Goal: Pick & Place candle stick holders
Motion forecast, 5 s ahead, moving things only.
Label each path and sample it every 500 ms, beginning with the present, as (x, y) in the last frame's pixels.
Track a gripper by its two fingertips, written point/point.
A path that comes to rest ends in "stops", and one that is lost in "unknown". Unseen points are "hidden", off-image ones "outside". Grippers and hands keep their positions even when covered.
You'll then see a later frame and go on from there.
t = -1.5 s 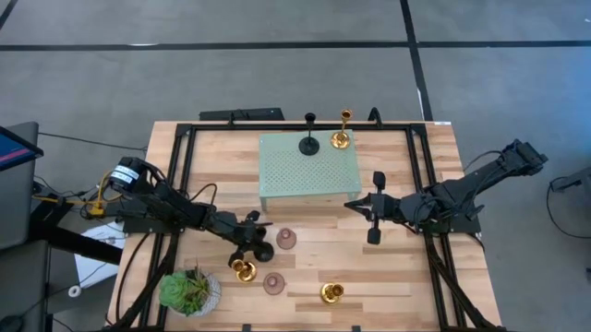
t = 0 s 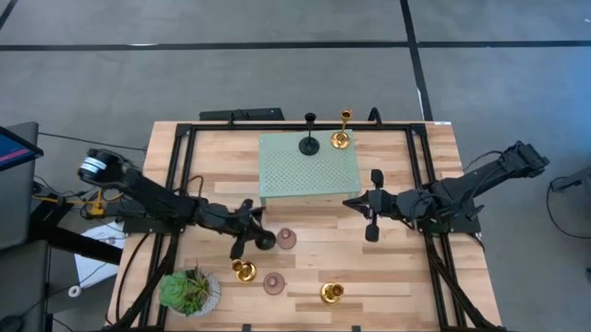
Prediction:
black candlestick holder: (262, 234) (268, 229) (274, 223) (278, 219) (278, 219) (280, 219) (281, 219) (282, 219) (279, 220) (271, 223) (268, 217)
robot's left gripper: (268, 235)/(268, 235) (275, 221)/(275, 222) (282, 220)/(282, 221) (283, 218)/(283, 219) (283, 217)/(283, 218) (285, 216)/(285, 217) (285, 216)/(285, 217) (285, 216)/(285, 217) (286, 216)/(286, 218) (285, 219)/(285, 219) (282, 214)/(282, 214)
robot's right gripper: (343, 203)/(343, 203) (317, 208)/(317, 208) (290, 207)/(290, 205) (273, 216)/(273, 206) (273, 214)/(273, 208) (273, 212)/(273, 206) (273, 211)/(273, 206) (272, 206)/(272, 206) (273, 206)/(273, 206) (273, 206)/(273, 206) (288, 205)/(288, 205)

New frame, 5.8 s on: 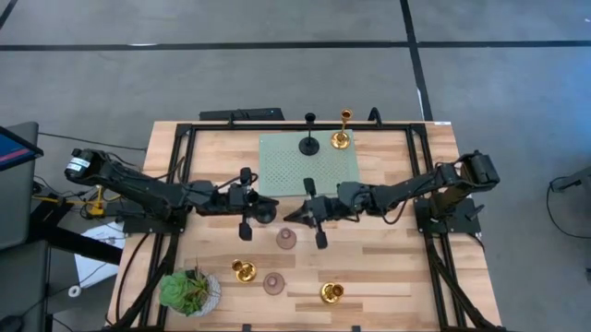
black candlestick holder: (262, 207) (270, 196) (279, 183) (291, 174) (306, 167) stops
robot's left gripper: (280, 202)/(280, 203) (295, 204)/(295, 204) (297, 174)/(297, 174) (314, 164)/(314, 164) (327, 157)/(327, 157) (331, 156)/(331, 157) (331, 155)/(331, 156) (329, 152)/(331, 159) (328, 151)/(330, 164) (326, 150)/(330, 166) (311, 152)/(314, 168)
robot's right gripper: (284, 217)/(284, 217) (285, 219)/(285, 219) (307, 222)/(307, 222) (330, 222)/(330, 222) (353, 218)/(353, 218) (359, 211)/(359, 211) stops

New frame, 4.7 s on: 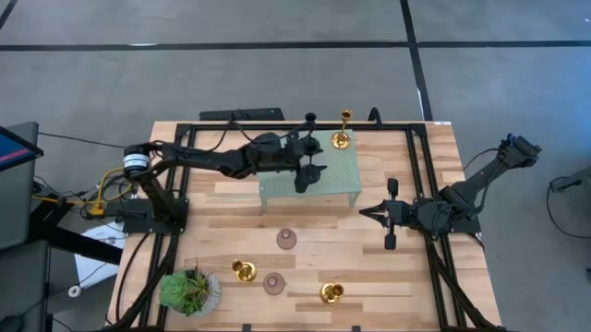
robot's left gripper: (322, 152)/(326, 167) (300, 155)/(303, 171) (287, 164)/(288, 180) (279, 208)/(274, 218) (249, 230)/(249, 230) (239, 230)/(239, 231) (237, 235)/(237, 236) stops
robot's right gripper: (360, 212)/(360, 212) (360, 212)/(360, 212) (360, 214)/(360, 214) (359, 214)/(359, 214) (359, 221)/(359, 221) (362, 221)/(362, 221) (363, 221)/(363, 221) (368, 247)/(368, 247) (365, 275)/(365, 275) (348, 282)/(348, 282) (340, 293)/(338, 289)

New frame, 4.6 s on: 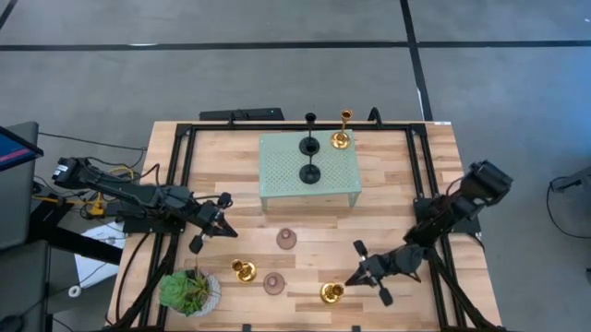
gold candlestick holder: (332, 292) (332, 292) (332, 292) (332, 293) (335, 301) (336, 270) (340, 229) (344, 188) (347, 147) stops
robot's right gripper: (346, 285)/(346, 285) (338, 294)/(336, 287) (335, 302)/(329, 288) (332, 301)/(329, 294) (331, 298)/(331, 297) (332, 267)/(332, 267) (340, 195)/(340, 195) (339, 156)/(339, 156) (343, 140)/(343, 140) stops

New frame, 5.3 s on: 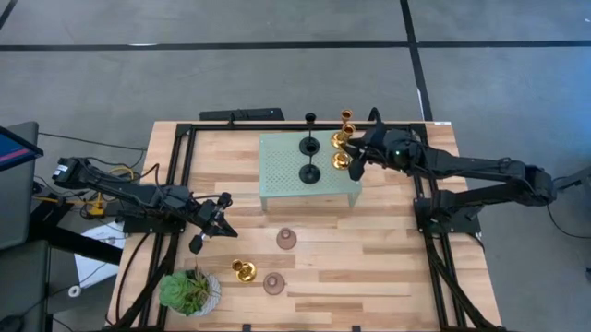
gold candlestick holder: (244, 270) (244, 270) (244, 270) (244, 270) (244, 270) (244, 270) (244, 270) (244, 270) (244, 270) (245, 269) (249, 257)
robot's left gripper: (238, 236)/(238, 236) (238, 236)/(238, 236) (235, 244)/(234, 244) (237, 250)/(236, 250) (233, 258)/(232, 258) (239, 251)/(236, 255) (240, 265)/(232, 273) (245, 267)/(237, 274) (249, 271)/(241, 279) (249, 273)/(247, 276) (256, 265)/(255, 265)
robot's right gripper: (340, 145)/(344, 141) (354, 166)/(356, 159) (364, 218)/(362, 213) (356, 218)/(356, 217) (346, 206)/(346, 206) stops

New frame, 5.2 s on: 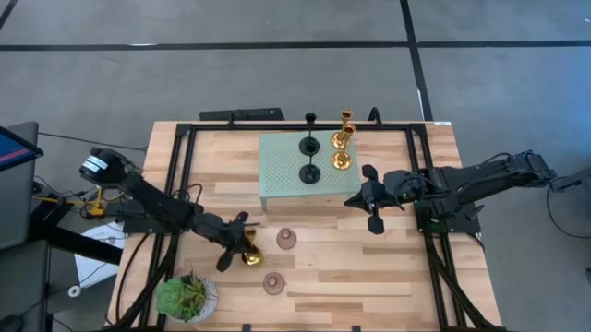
gold candlestick holder: (251, 249) (262, 237) (281, 223) (319, 210) (325, 196) (326, 203) (326, 202) (325, 201) (328, 195) (332, 184) (337, 173)
robot's left gripper: (257, 252)/(257, 253) (263, 234)/(263, 235) (288, 223)/(288, 224) (326, 210)/(326, 211) (331, 197)/(331, 198) (332, 204)/(332, 205) (332, 204)/(332, 204) (332, 202)/(332, 203) (332, 202)/(332, 203) (326, 200)/(326, 204) (308, 206)/(308, 207)
robot's right gripper: (344, 204)/(344, 204) (345, 204)/(345, 204) (358, 203)/(358, 203) (366, 203)/(366, 203) (364, 203)/(364, 203) (347, 193)/(347, 193) (332, 194)/(332, 190) (322, 205)/(321, 191) (321, 197)/(321, 196) (330, 187)/(330, 187) (338, 166)/(338, 166)

